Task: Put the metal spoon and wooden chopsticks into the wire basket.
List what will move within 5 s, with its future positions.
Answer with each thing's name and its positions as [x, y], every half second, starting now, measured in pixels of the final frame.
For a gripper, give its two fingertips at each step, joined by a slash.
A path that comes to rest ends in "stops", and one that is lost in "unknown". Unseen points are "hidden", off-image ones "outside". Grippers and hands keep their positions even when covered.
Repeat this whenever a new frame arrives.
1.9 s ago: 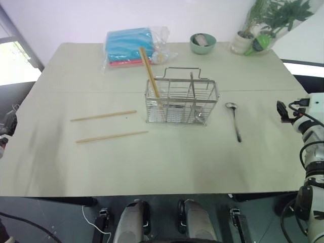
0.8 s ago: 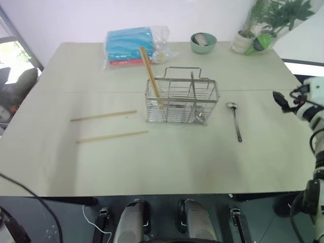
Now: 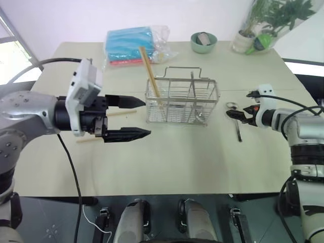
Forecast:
metal spoon: [235, 120] [239, 117] [242, 114] [236, 95] [216, 84] [202, 87] [194, 97] [194, 99] [196, 99] stops
wooden chopstick: [112, 137] [112, 137] [112, 137] [112, 137] [112, 137] [112, 137] [112, 137] [113, 137] [114, 137] [116, 137] [105, 118]
left gripper: [146, 104]/[151, 132] [146, 100]/[152, 129] [147, 97]/[152, 126] [144, 89]/[151, 116] [143, 81]/[151, 109] [140, 76]/[148, 103] [121, 89]/[129, 112] [121, 103]/[127, 120] [126, 118]/[129, 129] [131, 134]/[131, 137] [119, 111]/[119, 113]
right gripper: [226, 112]/[243, 109] [229, 109]/[239, 106] [233, 105]/[235, 103] [230, 78]/[233, 76] [214, 57]/[218, 56] [209, 43]/[222, 42] [239, 29]/[252, 18] [238, 57]/[247, 41] [230, 95]/[234, 76] [221, 134]/[221, 110] [223, 136]/[222, 111]

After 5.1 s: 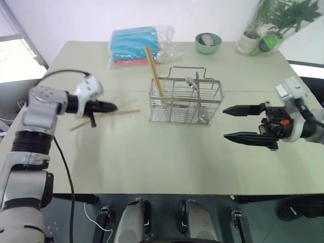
wooden chopstick: [103, 115] [128, 10] [164, 44] [172, 69] stops
wooden chopstick: [108, 114] [108, 114] [110, 113] [110, 113] [110, 113] [110, 113] [110, 113] [109, 118] [102, 37] [138, 5] [165, 40]
left gripper: [117, 107]/[117, 109] outside [167, 31]/[169, 32] [164, 38]/[184, 35] [119, 45]/[134, 60] [111, 83]/[119, 102] [119, 104]/[125, 121] [123, 111]/[125, 117] outside outside [160, 17]/[170, 19]
right gripper: [223, 136]/[222, 111] [225, 126]/[225, 103] [227, 123]/[229, 100] [226, 120]/[229, 99] [227, 117]/[230, 97] [228, 118]/[231, 98] [231, 120]/[234, 100] [234, 121]/[237, 101] [235, 120]/[239, 99] [233, 118]/[238, 97] [231, 115]/[236, 94]

